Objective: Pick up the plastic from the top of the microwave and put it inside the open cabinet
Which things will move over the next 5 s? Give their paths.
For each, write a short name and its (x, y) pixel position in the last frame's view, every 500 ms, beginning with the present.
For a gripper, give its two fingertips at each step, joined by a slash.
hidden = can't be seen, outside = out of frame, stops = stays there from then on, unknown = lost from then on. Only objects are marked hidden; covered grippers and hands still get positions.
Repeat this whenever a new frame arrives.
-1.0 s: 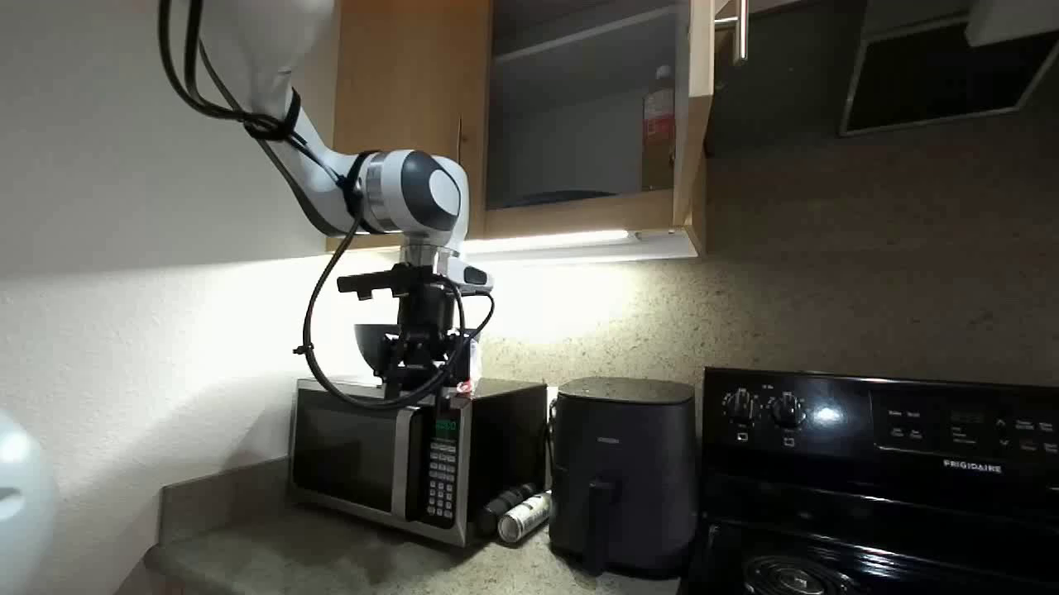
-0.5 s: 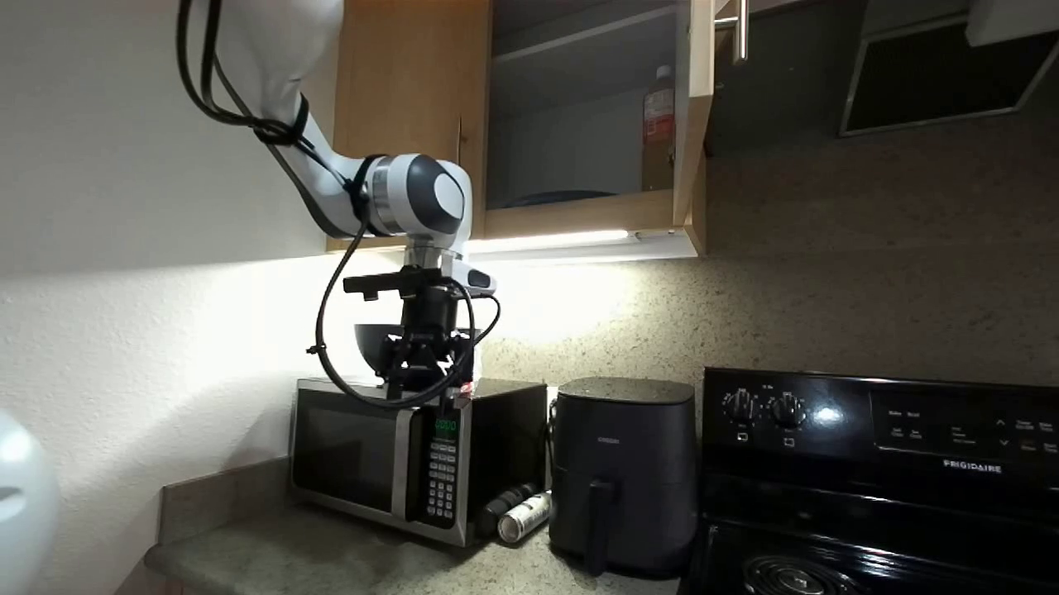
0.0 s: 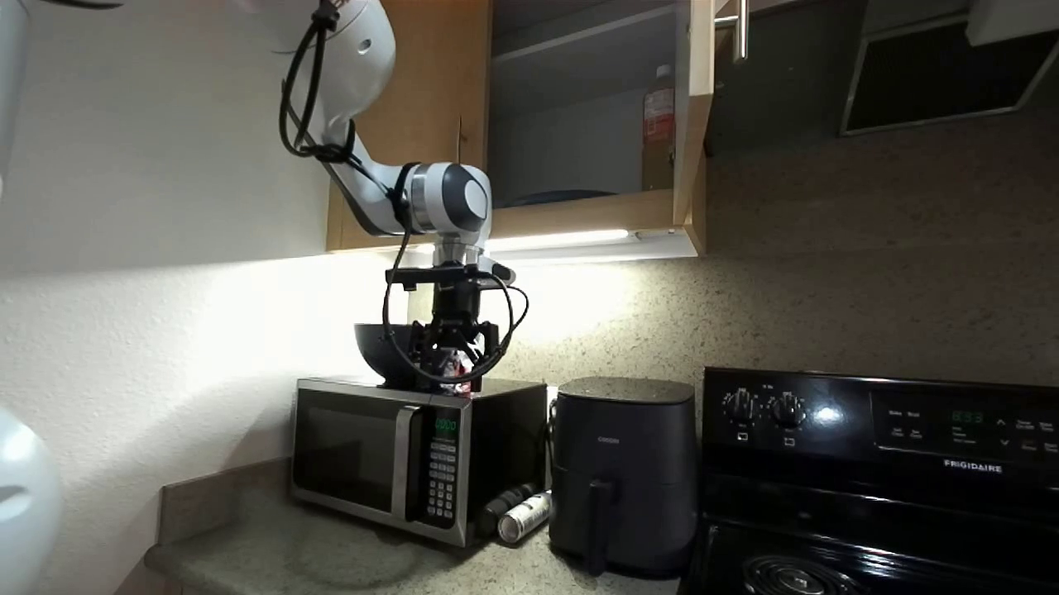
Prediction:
red and white plastic bag: (460, 362) (460, 362) (460, 362) (459, 362) (459, 362) (459, 361) (471, 344) (500, 302) (511, 267) (521, 233) (531, 192)
gripper: (473, 393)/(426, 390) (475, 395)/(427, 392) (482, 344)/(437, 349) (472, 329)/(428, 333) (464, 356)/(440, 358) (454, 361)/(452, 361) (474, 331)/(471, 332) (507, 283)/(504, 283) (527, 265)/(525, 265) (529, 239)/(527, 240) (538, 157)/(535, 157)

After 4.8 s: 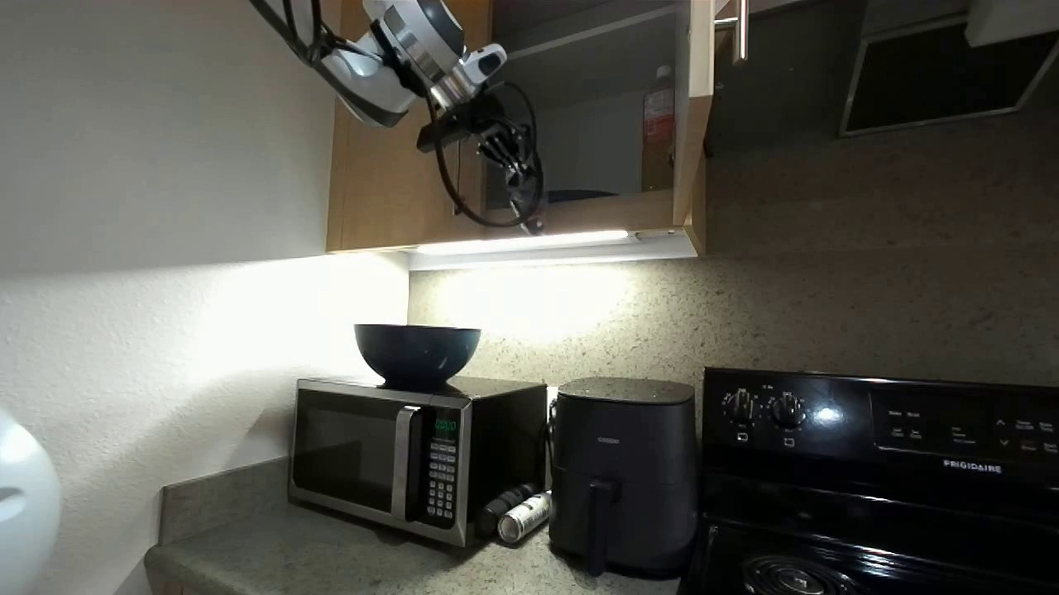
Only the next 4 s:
red and white plastic bag: (525, 202) (540, 178) (554, 159) (560, 171) (563, 176) (578, 181) stops
gripper: (532, 181)/(530, 181) (547, 144)/(545, 144) (567, 140)/(566, 140) (575, 164)/(574, 164) (576, 160)/(565, 161) (566, 127)/(541, 131) (562, 107)/(534, 119) (536, 105)/(508, 119) (520, 86)/(492, 107)

